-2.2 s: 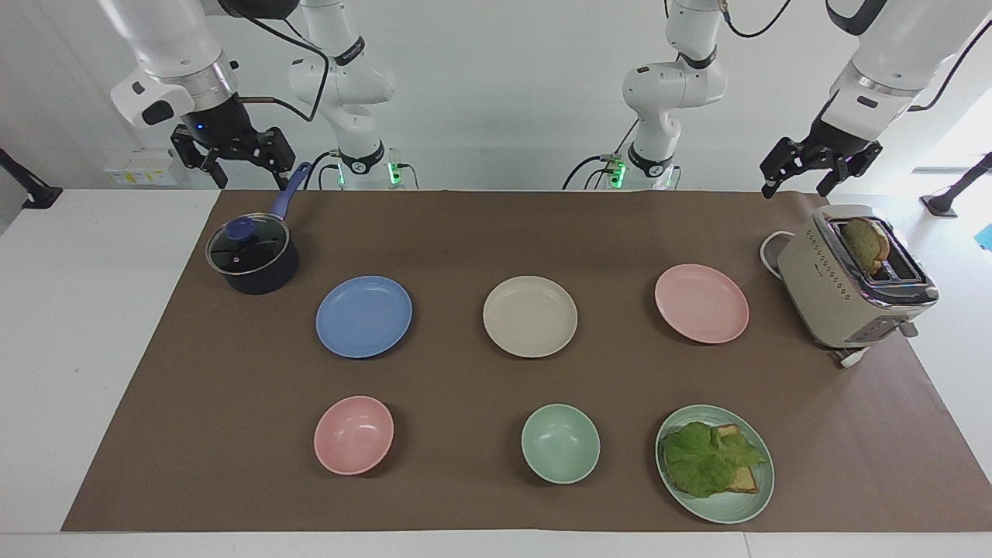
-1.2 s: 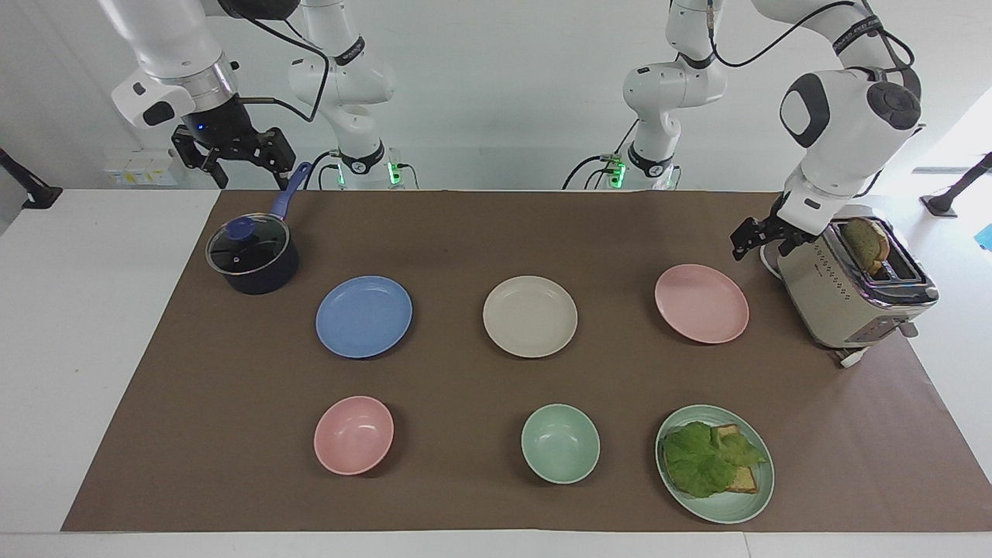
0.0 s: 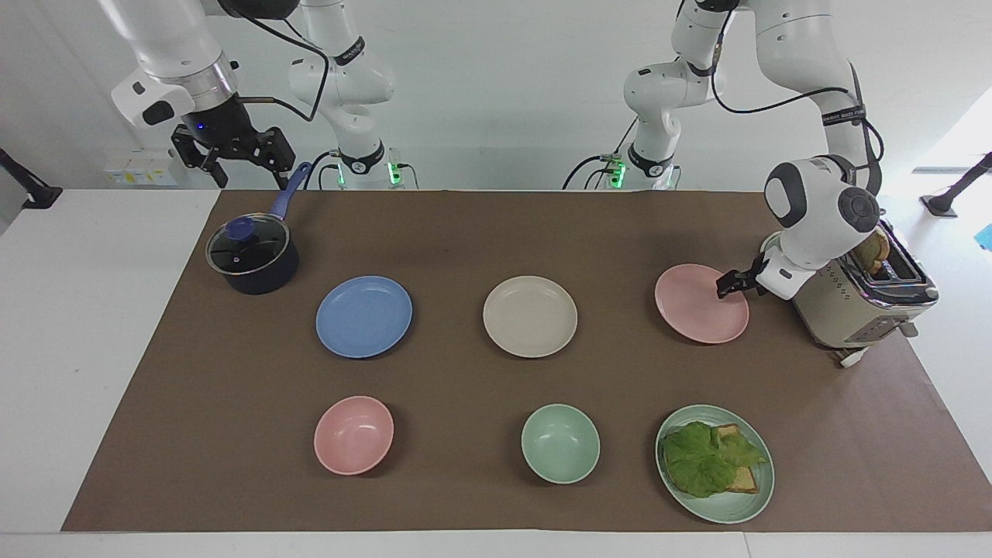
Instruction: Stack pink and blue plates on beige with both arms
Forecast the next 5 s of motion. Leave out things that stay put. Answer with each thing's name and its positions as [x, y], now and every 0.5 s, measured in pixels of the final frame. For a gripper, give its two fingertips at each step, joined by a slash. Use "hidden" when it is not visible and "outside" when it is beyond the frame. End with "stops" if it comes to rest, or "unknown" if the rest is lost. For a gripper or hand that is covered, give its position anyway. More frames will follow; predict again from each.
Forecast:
pink plate: [701, 302] [701, 302] [694, 298] [687, 289] [680, 279] [579, 278] [541, 287] [534, 310] stops
robot's left gripper: [724, 296]/[761, 292] [727, 295]/[747, 293] [734, 292]/[736, 292] [741, 277]/[743, 277] [701, 271]/[703, 271] [620, 270]/[623, 270] [578, 285]/[580, 285] [576, 302]/[578, 301] [570, 301]/[596, 298] [640, 291]/[680, 286] [722, 269]/[770, 265]
robot's right gripper: [225, 183]/[282, 185] [225, 183]/[282, 185] [226, 183]/[282, 185] [226, 183]/[282, 185] [225, 183]/[281, 185] [226, 181]/[282, 183] [227, 181]/[282, 183] [227, 180]/[283, 183] [224, 195]/[279, 197] [254, 262]/[305, 261] [283, 310]/[327, 303]

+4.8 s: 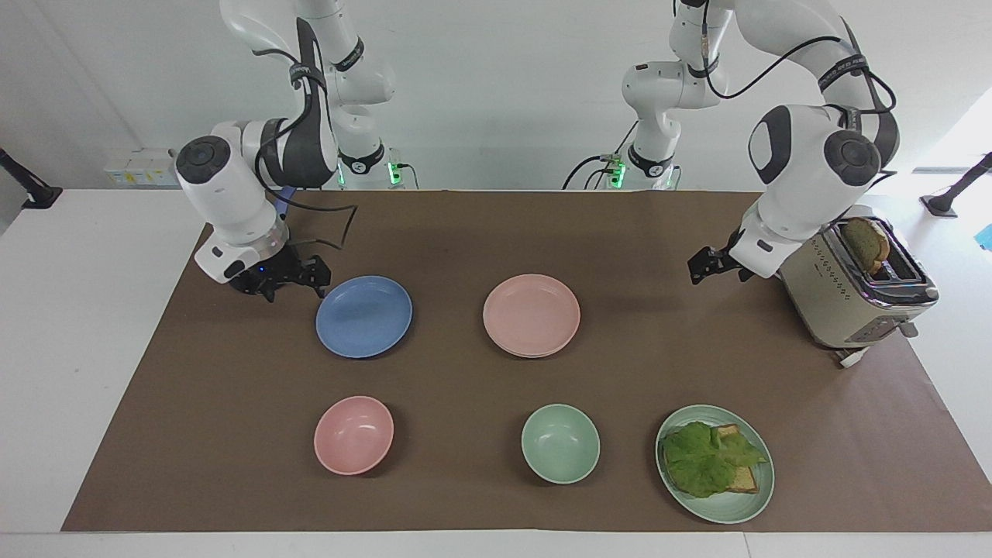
blue plate: [364, 316] [364, 316] [362, 310] [360, 305] [360, 305] [409, 285] [467, 284] [529, 300] [536, 306] [532, 312] [532, 313]
robot's left gripper: [702, 280]/[746, 276] [736, 248]/[787, 244] [744, 230]/[796, 226] [750, 218]/[803, 214] stops
robot's right gripper: [275, 301]/[322, 297] [288, 314]/[330, 305] [306, 316]/[319, 313] [312, 314]/[315, 314] [306, 301]/[309, 300] [347, 285]/[350, 284] [454, 282]/[457, 282] [485, 295]/[488, 295] [488, 300]/[490, 300] [475, 300]/[497, 301] [433, 308]/[477, 308]

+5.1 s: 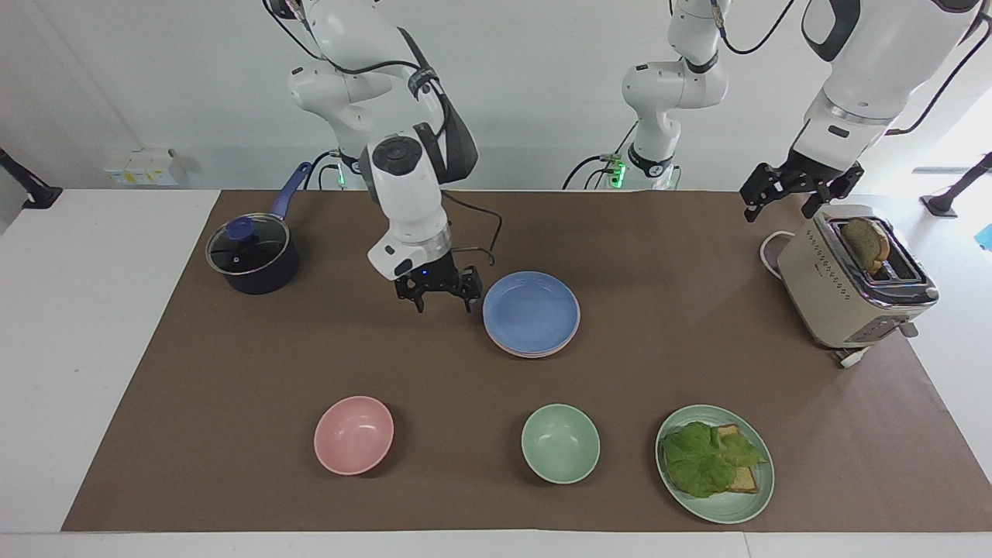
robot's right gripper: [421, 309]/[465, 309] [336, 288]/[385, 289] [272, 245]/[323, 245] [227, 202]/[284, 203] [225, 189]/[283, 188] stops

